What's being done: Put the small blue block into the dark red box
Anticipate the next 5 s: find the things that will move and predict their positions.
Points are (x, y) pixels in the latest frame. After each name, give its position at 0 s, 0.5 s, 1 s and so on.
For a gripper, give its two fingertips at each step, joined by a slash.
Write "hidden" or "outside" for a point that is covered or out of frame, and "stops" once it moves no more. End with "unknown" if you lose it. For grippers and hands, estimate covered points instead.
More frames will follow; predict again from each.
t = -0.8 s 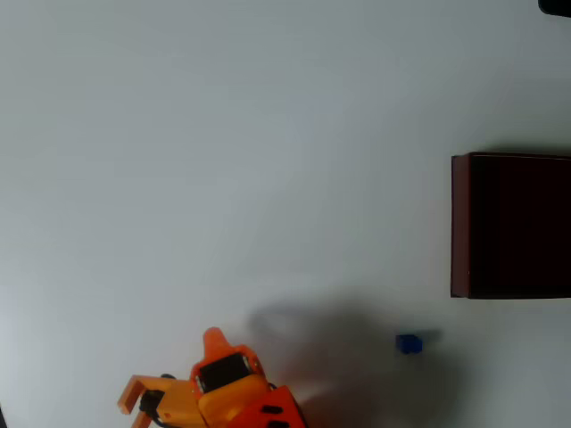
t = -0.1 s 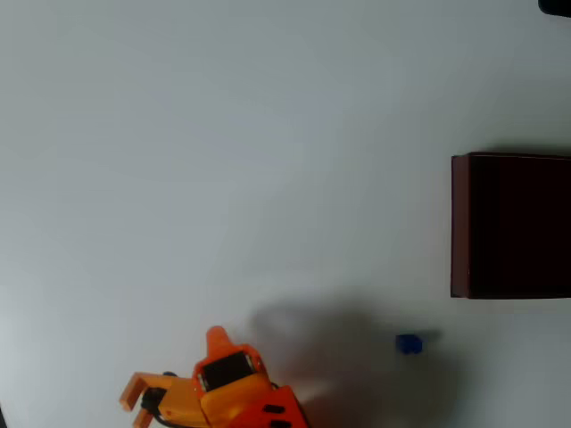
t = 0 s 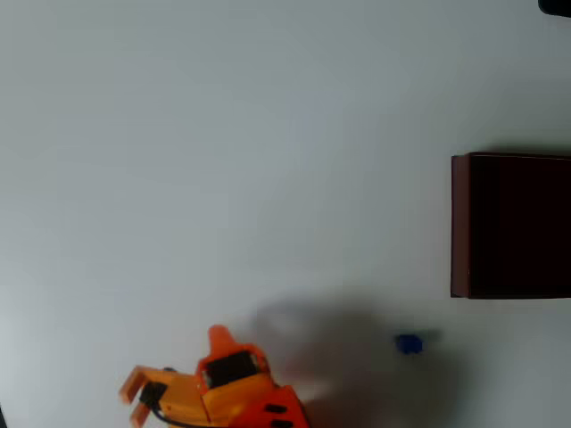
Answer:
gripper: (224, 338)/(224, 338) (276, 325)/(306, 304) (324, 322)/(382, 331) (387, 314)/(440, 316) (405, 337)/(455, 337) (385, 344)/(433, 344) (380, 336)/(427, 336) (386, 337)/(433, 338) (386, 341)/(431, 342) (386, 343)/(430, 345) (385, 341)/(402, 341)

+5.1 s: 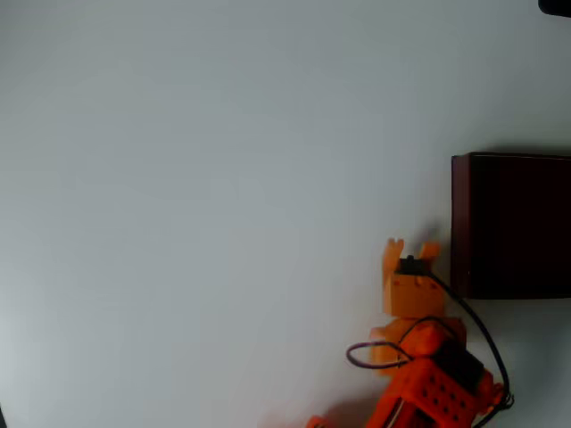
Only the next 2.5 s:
gripper: (388, 339)/(397, 339) (415, 327)/(426, 325) (489, 244)/(499, 240) (496, 242)/(527, 226) (399, 271)/(400, 269) (243, 319)/(243, 319)

